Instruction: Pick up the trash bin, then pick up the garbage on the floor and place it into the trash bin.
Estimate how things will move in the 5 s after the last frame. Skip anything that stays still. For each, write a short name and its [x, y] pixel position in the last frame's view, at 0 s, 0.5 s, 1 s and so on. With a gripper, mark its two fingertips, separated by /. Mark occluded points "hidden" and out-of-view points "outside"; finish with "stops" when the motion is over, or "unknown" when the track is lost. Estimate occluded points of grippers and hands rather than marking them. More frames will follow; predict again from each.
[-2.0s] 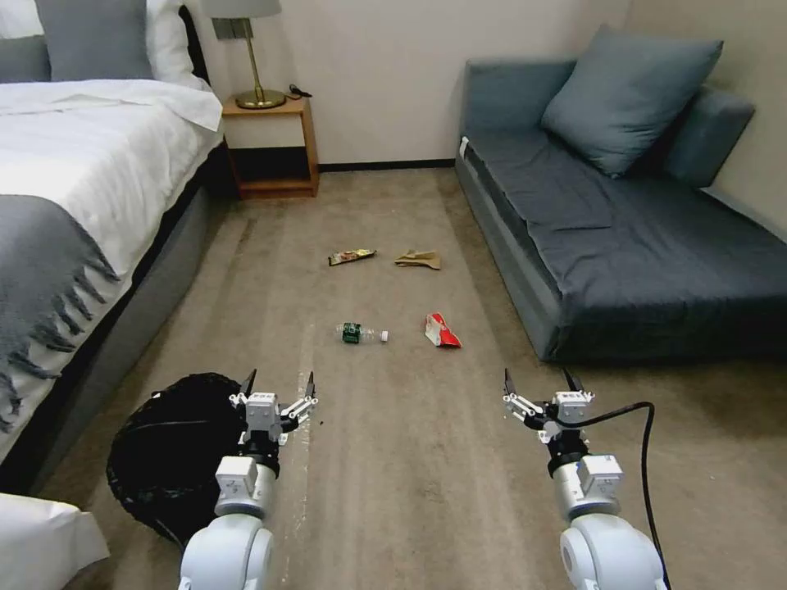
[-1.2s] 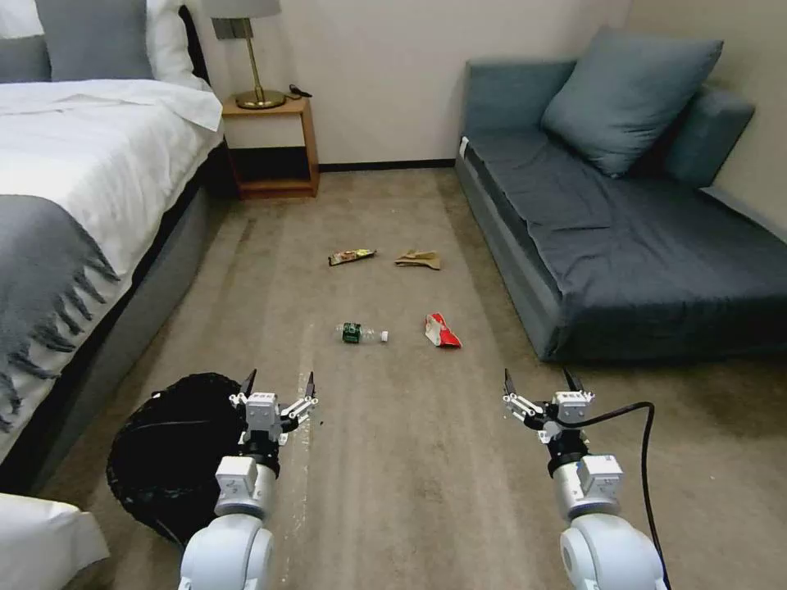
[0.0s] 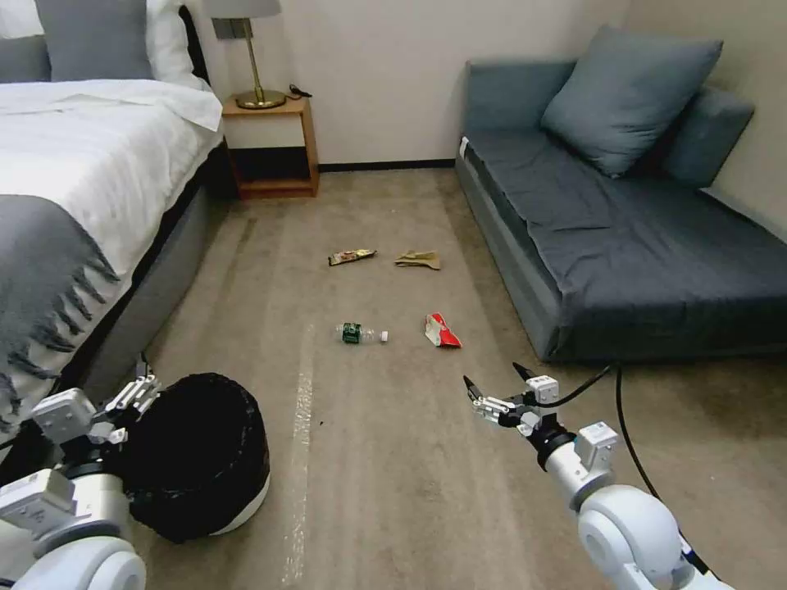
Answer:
trash bin with black liner: [188, 457] [188, 457] [188, 457] [188, 457] [194, 455] [201, 449] [207, 447] [196, 432] [178, 404] stops
robot's left gripper: [66, 385]/[143, 355] [54, 421]/[127, 387] [60, 473]/[126, 435] [98, 491]/[155, 453] [138, 484]/[183, 447] [153, 474]/[172, 458] [157, 463]/[159, 462] [131, 452]/[133, 450] [106, 425]/[109, 423] [107, 417]/[110, 416] [109, 413]/[112, 412]
robot's right gripper: [515, 365]/[467, 378] [518, 363]/[469, 375] [517, 362]/[468, 374] [523, 360]/[474, 372] [518, 363]/[469, 376] [514, 366]/[466, 379] [512, 370]/[464, 383] [504, 369]/[456, 381] [497, 367]/[451, 379] [493, 366]/[447, 377] [490, 361]/[444, 374]

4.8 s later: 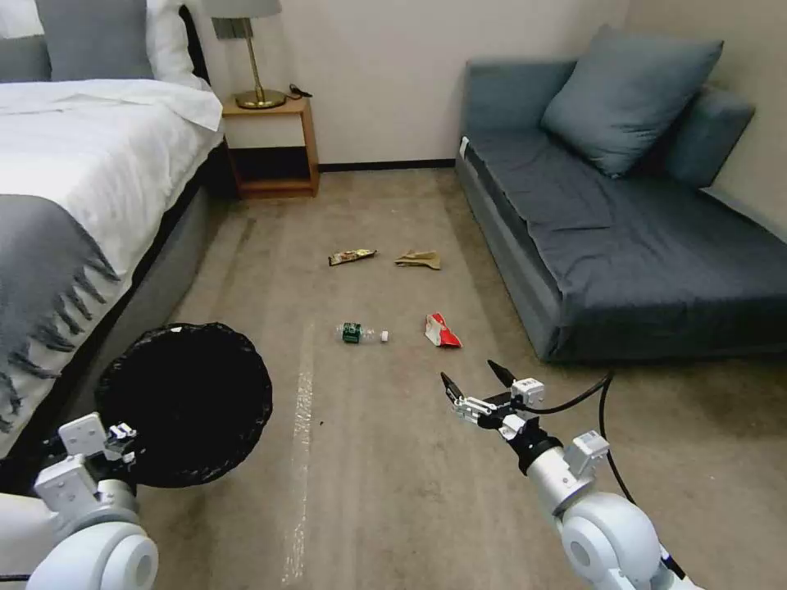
trash bin with black liner: [184, 404] [184, 404] [182, 405] [176, 405] [172, 404] [170, 404] [168, 404] [165, 404] [162, 404] [158, 416] [153, 427]
plastic bottle with green label: [362, 333] [360, 340] [358, 351] [357, 367] [356, 387] [355, 409] [354, 429] [352, 441] [351, 454] stops
red and white wrapper: [443, 331] [443, 338] [443, 348] [445, 363] [448, 382] [450, 403] [453, 423] [455, 435] [457, 447] stops
yellow snack wrapper: [352, 256] [350, 260] [348, 267] [347, 276] [346, 288] [345, 300] [343, 311] [342, 318] [341, 324] stops
robot's left gripper: [110, 414]/[113, 413] [111, 413]/[113, 412] [111, 413]/[113, 412] [108, 417]/[111, 416] [96, 412]/[99, 411] [99, 415]/[101, 414] [99, 414]/[101, 413] [100, 410]/[102, 409] [86, 415]/[88, 413] [81, 428]/[83, 427] [74, 442]/[77, 441]
robot's right gripper: [490, 363]/[444, 375] [490, 363]/[444, 375] [491, 364]/[445, 377] [487, 367]/[441, 380] [486, 371]/[440, 386] [486, 373]/[441, 388] [482, 375]/[437, 391] [480, 379]/[435, 394] [469, 376]/[431, 399] [391, 347]/[363, 380] [343, 381]/[322, 419]

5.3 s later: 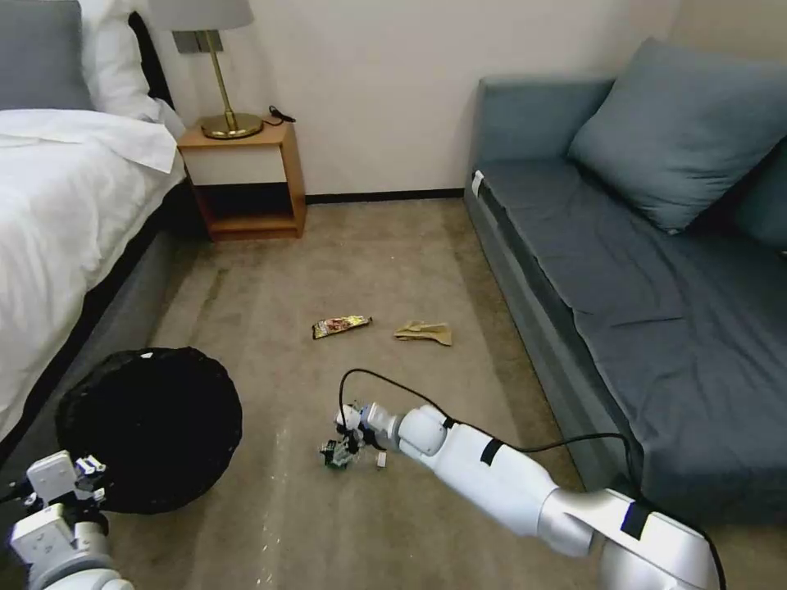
trash bin with black liner: [149, 430] [147, 434] [145, 438] [148, 442] [156, 446] [162, 441] [168, 431] stops
plastic bottle with green label: [350, 456] [350, 457] [350, 459] [345, 450] [315, 402] [236, 361] [172, 385] [191, 408] [183, 440] [177, 445] [175, 445]
robot's left gripper: [73, 443]/[76, 441] [72, 448]/[75, 447] [67, 454]/[70, 453] [72, 454]/[75, 453] [82, 455]/[85, 454] [89, 454]/[91, 453] [94, 442]/[96, 440] stops
robot's right gripper: [339, 410]/[322, 451] [347, 429]/[332, 470] [345, 440]/[333, 473] [339, 444]/[334, 457] [312, 409]/[305, 418] [232, 314]/[222, 320] [163, 410]/[151, 422] [187, 400]/[173, 414] [185, 392]/[146, 434] [243, 364]/[204, 407] [416, 363]/[387, 391]

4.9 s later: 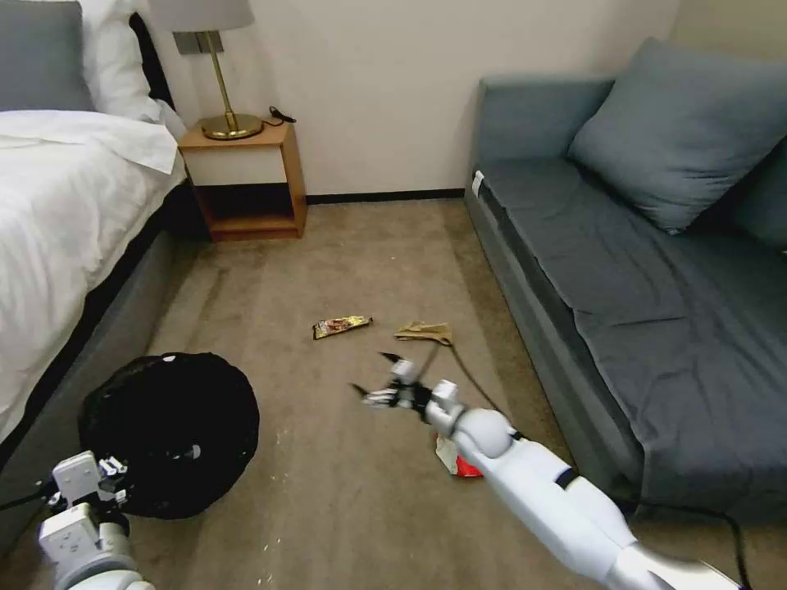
trash bin with black liner: [168, 435] [180, 428] [182, 424] [184, 425] [176, 423] [169, 430] [169, 443] [167, 446] [176, 442] stops
plastic bottle with green label: [173, 446] [181, 441] [182, 438] [183, 438] [175, 435] [171, 443] [173, 456] [175, 461] [184, 457] stops
red and white wrapper: [457, 450] [457, 450] [457, 450] [454, 449] [426, 444] [359, 412] [284, 379] [187, 411] [186, 427] [189, 470] [193, 461]
robot's left gripper: [95, 444]/[98, 443] [107, 429]/[109, 428] [107, 425]/[110, 424] [111, 425]/[113, 424] [101, 422]/[103, 421] [92, 435]/[95, 434] [95, 454]/[97, 453] [95, 463]/[98, 461] stops
robot's right gripper: [389, 356]/[359, 385] [462, 414]/[431, 440] [461, 425]/[430, 451] [463, 444]/[448, 456] [431, 448]/[430, 449] [355, 413]/[354, 413] [280, 378]/[279, 379] [191, 417]/[190, 418] [192, 433]/[191, 434] [198, 419]/[177, 448] [262, 389]/[226, 436]

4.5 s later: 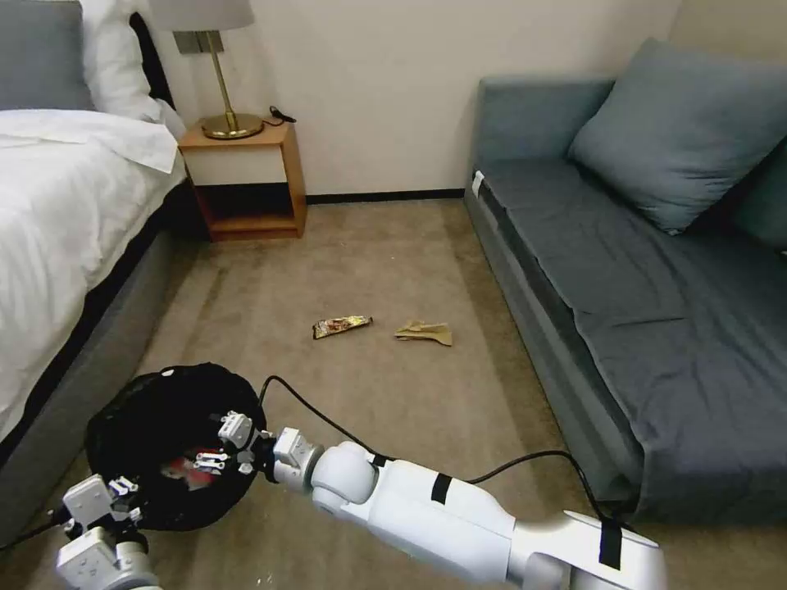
red and white wrapper: [189, 470] [193, 461] [196, 453] stops
yellow snack wrapper: [341, 326] [341, 326] [341, 326] [341, 326] [341, 327] [338, 337] [338, 351] [336, 368] [333, 388] [331, 411] [328, 435]
robot's left gripper: [103, 466]/[106, 464] [101, 463]/[103, 462] [99, 458]/[102, 457] stops
robot's right gripper: [198, 419]/[177, 448] [262, 389]/[226, 436] [398, 350]/[365, 377] [478, 367]/[443, 382] [469, 367]/[434, 383] [466, 372]/[431, 389] [462, 374]/[428, 391] [458, 370]/[424, 388] [459, 367]/[426, 386] [453, 367]/[420, 387] [448, 367]/[416, 388]

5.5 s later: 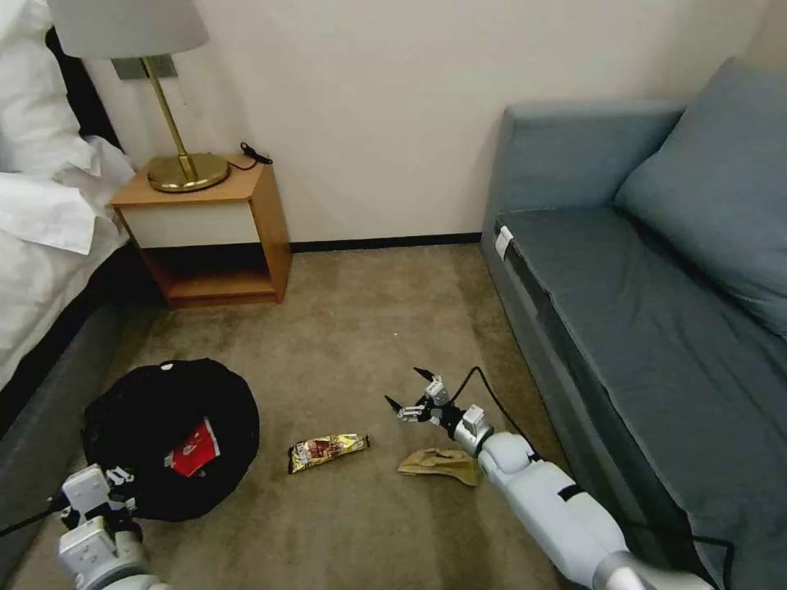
trash bin with black liner: [171, 440] [164, 446] [158, 448] [156, 445] [150, 433] [148, 414] [152, 409] [156, 408] stops
plastic bottle with green label: [176, 465] [170, 471] [165, 472] [162, 470] [160, 458] [165, 440] [172, 433] [176, 432] stops
red and white wrapper: [193, 450] [187, 456] [181, 458] [179, 455] [177, 443] [179, 425] [186, 419] [190, 418] stops
robot's left gripper: [98, 454]/[100, 453] [91, 462]/[93, 461] [88, 467]/[90, 466] [84, 464]/[86, 463] [77, 453]/[79, 452] [70, 440]/[72, 439] [78, 433]/[80, 431] [76, 432]/[78, 431] [82, 438]/[84, 436] stops
robot's right gripper: [415, 369]/[387, 397] [369, 378]/[352, 414] [344, 407]/[334, 446] [355, 411]/[346, 451] [357, 425]/[350, 466] [345, 422]/[338, 464] [352, 425]/[345, 467] [358, 428]/[350, 465] [360, 424]/[353, 457] [361, 431]/[356, 457] [363, 434]/[358, 453]

